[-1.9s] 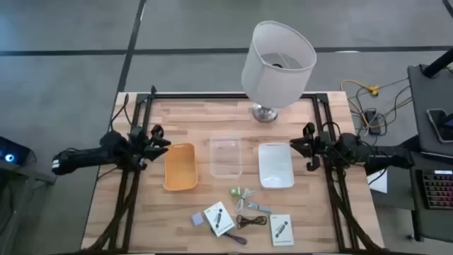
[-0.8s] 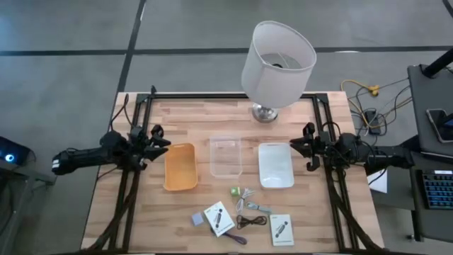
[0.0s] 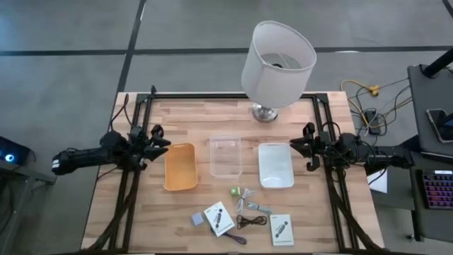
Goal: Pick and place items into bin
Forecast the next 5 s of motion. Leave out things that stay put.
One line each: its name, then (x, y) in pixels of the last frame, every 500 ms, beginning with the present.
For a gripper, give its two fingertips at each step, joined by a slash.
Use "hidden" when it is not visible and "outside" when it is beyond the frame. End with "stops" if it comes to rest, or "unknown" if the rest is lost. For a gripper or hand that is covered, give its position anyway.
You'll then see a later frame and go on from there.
robot's left gripper: (172, 144)/(170, 150) (172, 144)/(170, 150) (166, 140)/(162, 145) (138, 133)/(133, 139) (169, 145)/(165, 151) (172, 150)/(169, 155) (174, 151)/(171, 156) (175, 150)/(172, 156) stops
robot's right gripper: (289, 144)/(289, 142) (290, 150)/(288, 149) (243, 146)/(243, 145) (237, 166)/(237, 166) (245, 194)/(246, 187) (240, 205)/(239, 194) (234, 199)/(235, 185) (234, 200)/(234, 188) (235, 197)/(235, 191) (227, 171)/(228, 165) (219, 165)/(222, 153)

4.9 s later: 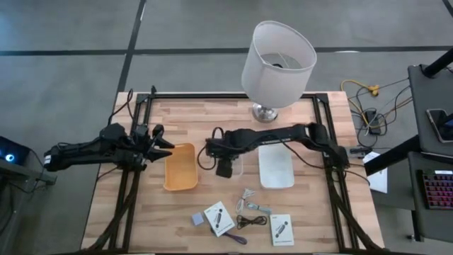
lavender cube charger: (197, 219) (197, 219) (197, 219) (197, 219) (197, 219) hidden hidden hidden hidden hidden (226, 149)
robot's left gripper: (177, 148)/(174, 153) (173, 140)/(171, 145) (178, 162)/(174, 168) (184, 195)/(179, 200) (195, 217)/(189, 224) (200, 217)/(191, 226) (203, 216)/(194, 224) (200, 218)/(193, 225) (205, 208)/(200, 217) (225, 142)/(224, 151) (227, 143)/(226, 153)
robot's right gripper: (221, 163)/(223, 154) (229, 176)/(229, 160) (251, 207)/(250, 189) (267, 224)/(266, 206) (273, 230)/(272, 212) (277, 235)/(277, 217) (276, 235)/(277, 217) (275, 237)/(276, 219) (275, 233)/(279, 216) (274, 229)/(283, 214) (273, 227)/(283, 213)

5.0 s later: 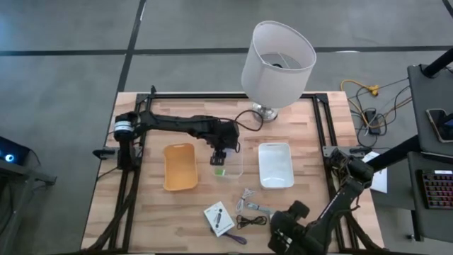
lavender cube charger: (226, 149) (224, 157) stops
robot's left gripper: (227, 143)/(226, 153) (216, 149)/(214, 162) (204, 163)/(202, 179) (184, 194)/(181, 211) (183, 197)/(182, 213) (183, 183)/(184, 199) (186, 177)/(188, 193) (186, 171)/(189, 186) stops
robot's right gripper: (273, 227)/(283, 213) (271, 222)/(279, 207) (265, 224)/(270, 208) (267, 233)/(267, 216) (259, 225)/(261, 210) (258, 218)/(258, 209) (259, 210)/(261, 201) (254, 208)/(257, 199) (260, 216)/(261, 206) (256, 215)/(258, 206) (257, 210)/(259, 204)

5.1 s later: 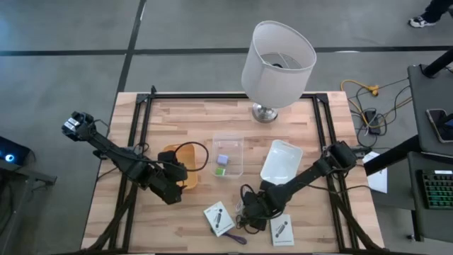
light blue bundled cable: hidden hidden hidden (195, 176) (179, 170) (183, 178) stops
robot's left gripper: (184, 170)/(187, 185) (184, 170)/(187, 185) (182, 167)/(185, 182) (165, 153)/(169, 167) (159, 151)/(162, 163) (157, 141)/(160, 154) (159, 144)/(162, 156) (166, 154)/(170, 167) (172, 158)/(176, 171) (171, 155)/(175, 168) (170, 153)/(174, 167)
robot's right gripper: (257, 211)/(259, 205) (258, 208)/(258, 207) (233, 201)/(233, 200) (194, 179)/(194, 179) (178, 172)/(178, 171) (178, 174)/(181, 167) (209, 188)/(207, 177) (242, 209)/(236, 199) (248, 204)/(241, 195) (245, 204)/(239, 197) (244, 200)/(243, 198)

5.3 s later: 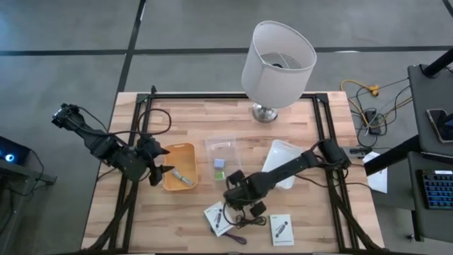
black bundled cable: (251, 222) (251, 222) (251, 222) (251, 222) (251, 222) (251, 222) (251, 222) (251, 222) hidden (197, 166) (189, 151)
robot's left gripper: (170, 153)/(174, 166) (168, 151)/(172, 165) (161, 146)/(164, 160) (160, 147)/(162, 161) (174, 171)/(175, 186) (180, 176)/(180, 191) (180, 176)/(180, 191) (177, 174)/(178, 189) (165, 160)/(168, 174) (168, 157)/(170, 171) (177, 154)/(177, 164)
robot's right gripper: (243, 196)/(242, 195) (198, 178)/(198, 177) (177, 168)/(177, 167) (186, 169)/(187, 159) (243, 194)/(239, 182) (253, 227)/(252, 214) (252, 226)/(252, 213) (251, 217)/(251, 215) (218, 195)/(218, 194) (197, 173)/(198, 172) (185, 149)/(186, 148)

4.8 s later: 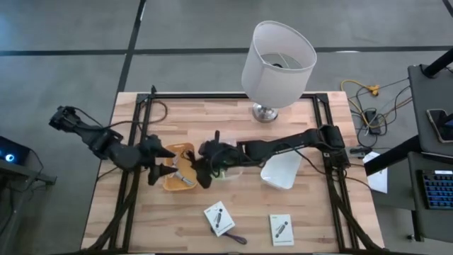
black bundled cable: (193, 164) (184, 139) (182, 141) (180, 142) (178, 144) (181, 157) (181, 166) (185, 180) stops
robot's left gripper: (175, 156)/(177, 168) (182, 150)/(181, 160) (184, 145)/(186, 156) (189, 149)/(190, 154) (184, 147)/(184, 147) (183, 168)/(183, 168) (181, 177)/(183, 176) (179, 184)/(184, 186) (184, 193)/(184, 201) (186, 197)/(186, 206) (186, 197)/(186, 206)
robot's right gripper: (191, 164)/(191, 163) (180, 141)/(180, 140) (178, 145)/(179, 144) (178, 149)/(179, 148) (192, 162)/(196, 156) (213, 160)/(221, 151) (217, 169)/(225, 160) (243, 190)/(246, 177) (248, 234)/(248, 221) (240, 247)/(240, 235) (239, 243)/(239, 235)

